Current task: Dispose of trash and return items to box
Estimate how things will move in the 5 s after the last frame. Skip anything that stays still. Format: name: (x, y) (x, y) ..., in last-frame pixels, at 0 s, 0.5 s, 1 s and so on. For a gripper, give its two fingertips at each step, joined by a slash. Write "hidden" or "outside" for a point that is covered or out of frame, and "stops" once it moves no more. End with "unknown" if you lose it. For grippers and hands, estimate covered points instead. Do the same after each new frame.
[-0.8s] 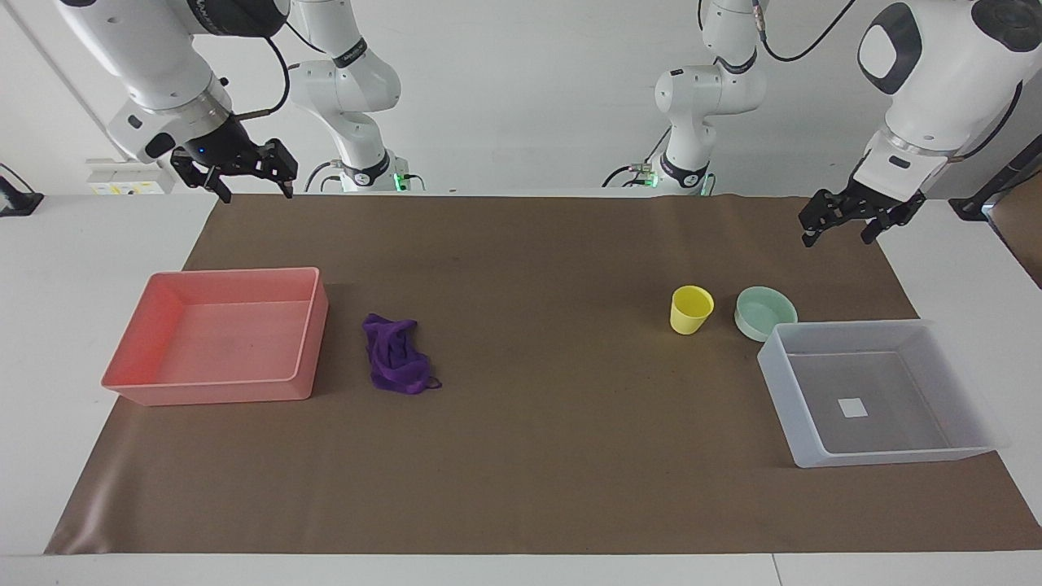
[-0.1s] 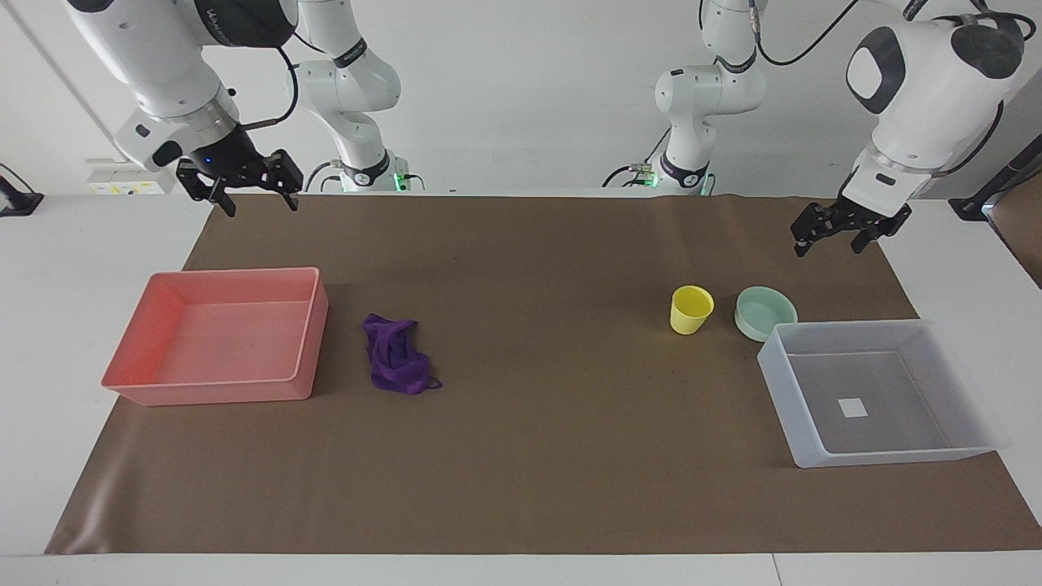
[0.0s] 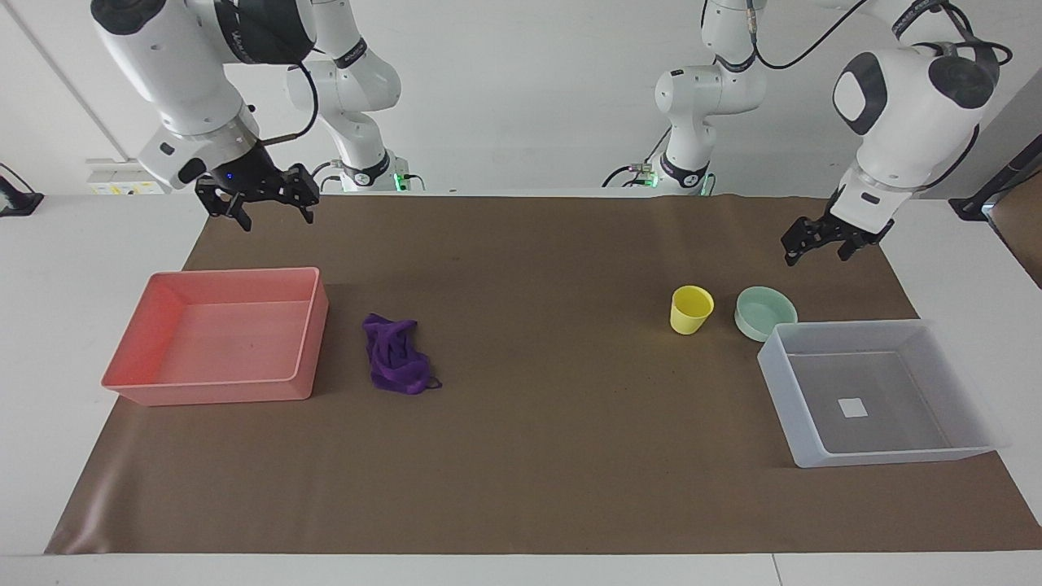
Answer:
purple cloth: (397, 356) (397, 356) (397, 356) (398, 360) (395, 362) (367, 344) (281, 319) (236, 315) (247, 323) (259, 332) (262, 334)
mint green bowl: (765, 314) (765, 314) (765, 314) (762, 315) (760, 317) (766, 301) (802, 284) (857, 337) (860, 398) (850, 413) (850, 413)
robot's left gripper: (794, 261)/(843, 256) (771, 294)/(812, 286) (773, 309)/(811, 300) (775, 324)/(795, 318) (783, 320)/(786, 320) (792, 296)/(794, 296) (818, 257)/(820, 256) (897, 322)/(898, 322) (873, 403)/(875, 402) (887, 384)/(914, 369) (774, 293)/(820, 286)
robot's right gripper: (250, 225)/(307, 219) (331, 311)/(382, 301) (381, 351)/(426, 339) (384, 355)/(419, 345) (387, 353)/(395, 351) (372, 328)/(380, 326) (258, 298)/(268, 298) (237, 300)/(245, 300) (249, 313)/(256, 314) (231, 311)/(265, 313) (230, 295)/(281, 294)

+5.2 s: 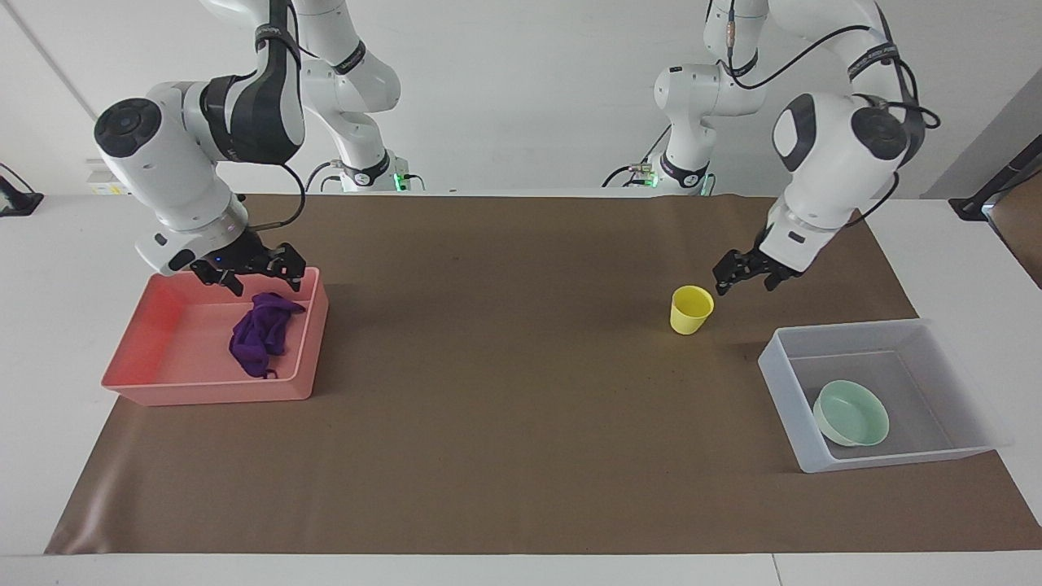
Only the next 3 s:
yellow cup: (690, 309) (690, 309) (698, 302) (790, 285) (869, 368) (869, 410) (866, 417)
robot's left gripper: (723, 292)/(767, 288) (697, 301)/(720, 299) (711, 300)/(712, 299) (810, 275)/(811, 275) (898, 369)/(899, 369) (879, 403)/(884, 400) (847, 392)/(886, 377)
robot's right gripper: (242, 291)/(295, 288) (238, 257)/(296, 250) (231, 217)/(290, 211) (235, 214)/(292, 208) (223, 224)/(282, 219) stops

